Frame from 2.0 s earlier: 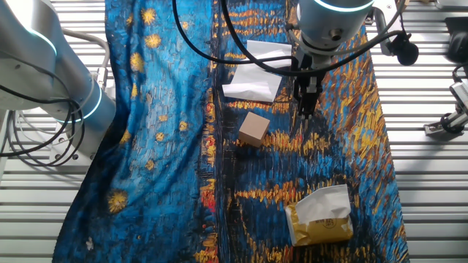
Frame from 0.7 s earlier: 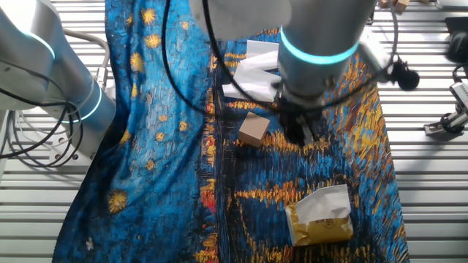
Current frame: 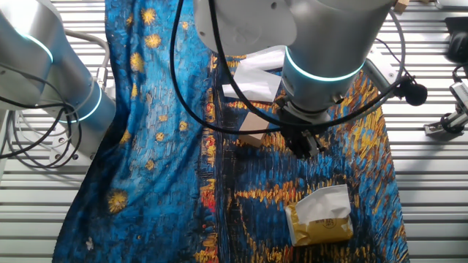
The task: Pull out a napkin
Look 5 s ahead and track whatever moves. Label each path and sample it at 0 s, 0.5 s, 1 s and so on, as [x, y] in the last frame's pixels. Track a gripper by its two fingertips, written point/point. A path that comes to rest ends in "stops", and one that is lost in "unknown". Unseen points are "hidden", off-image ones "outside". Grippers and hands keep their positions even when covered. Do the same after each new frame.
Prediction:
gripper: [292, 149]/[293, 151] [293, 149]/[294, 151] [292, 149]/[293, 151] [291, 151]/[295, 157] [302, 140]/[313, 161] [300, 125]/[319, 165] [299, 125]/[318, 165] [295, 126]/[319, 164] [295, 127]/[322, 163] [297, 125]/[319, 165] [303, 123]/[313, 167]

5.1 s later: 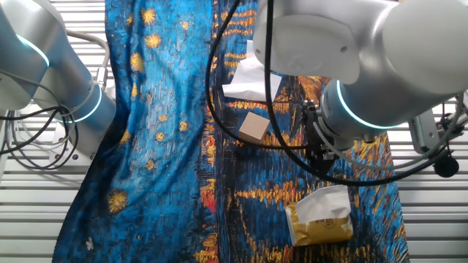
white paper napkin: [323, 205] [323, 205] [323, 205] [323, 205] [323, 205] [323, 205] [323, 205] [323, 205] [322, 203] [320, 198] [316, 182]
gripper: [304, 123]/[311, 167] [304, 124]/[311, 167] [299, 136]/[311, 176] [301, 155]/[315, 187] [305, 170]/[321, 202] [306, 182]/[317, 203] [307, 191]/[316, 207] [311, 198]/[313, 200] [316, 191]/[316, 191] [320, 169]/[320, 169] [320, 150]/[320, 150]

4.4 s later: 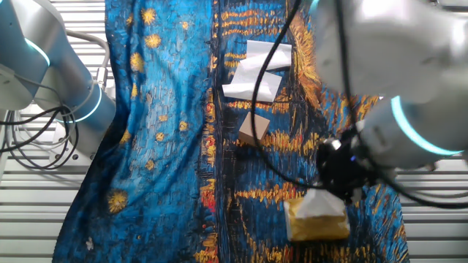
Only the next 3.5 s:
white paper napkin: [320, 202] [316, 185] [312, 169] [309, 153] [306, 139] [300, 152] [296, 165] [296, 165]
yellow tissue pack: [317, 218] [313, 215] [310, 211] stops
gripper: [319, 184]/[319, 184] [320, 160]/[320, 160] [321, 144]/[321, 144] [319, 122]/[319, 122] [323, 120]/[323, 120] [322, 120]/[322, 120] [325, 108]/[323, 130] [326, 98]/[324, 139]

